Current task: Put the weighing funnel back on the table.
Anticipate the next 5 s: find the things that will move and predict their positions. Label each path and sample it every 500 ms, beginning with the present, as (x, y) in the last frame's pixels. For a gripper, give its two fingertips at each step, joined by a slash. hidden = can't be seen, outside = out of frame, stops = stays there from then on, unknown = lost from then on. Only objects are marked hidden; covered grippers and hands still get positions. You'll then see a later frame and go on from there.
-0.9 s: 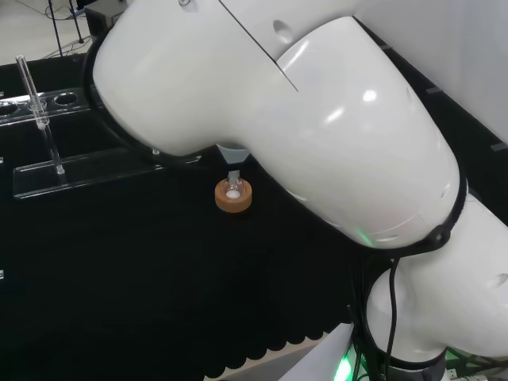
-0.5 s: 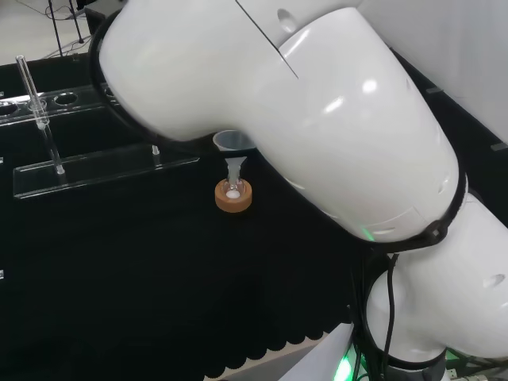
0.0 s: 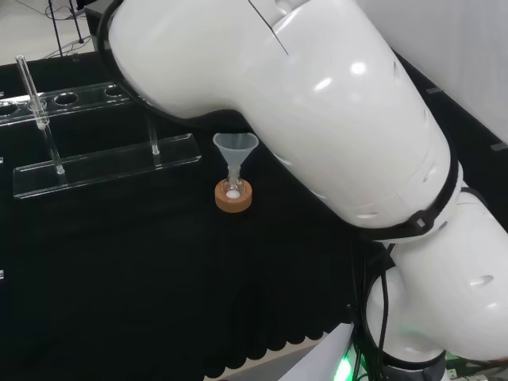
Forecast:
robot gripper: (254, 87)/(270, 78) (252, 87)/(268, 79) (250, 94)/(266, 87) (248, 103)/(264, 96) (248, 111)/(264, 105) (248, 119)/(264, 113) (248, 123)/(264, 117) (248, 126)/(264, 119) (248, 127)/(264, 121) (245, 129)/(267, 120) (240, 131)/(274, 118)

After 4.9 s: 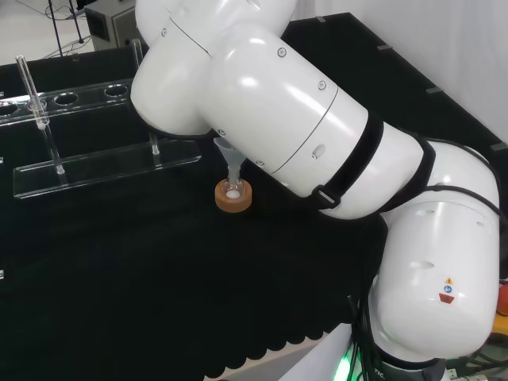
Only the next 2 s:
robot gripper: (240, 131)/(273, 118) (241, 129)/(276, 117) (264, 125)/(298, 111) (286, 120)/(320, 106) (308, 115)/(341, 100)

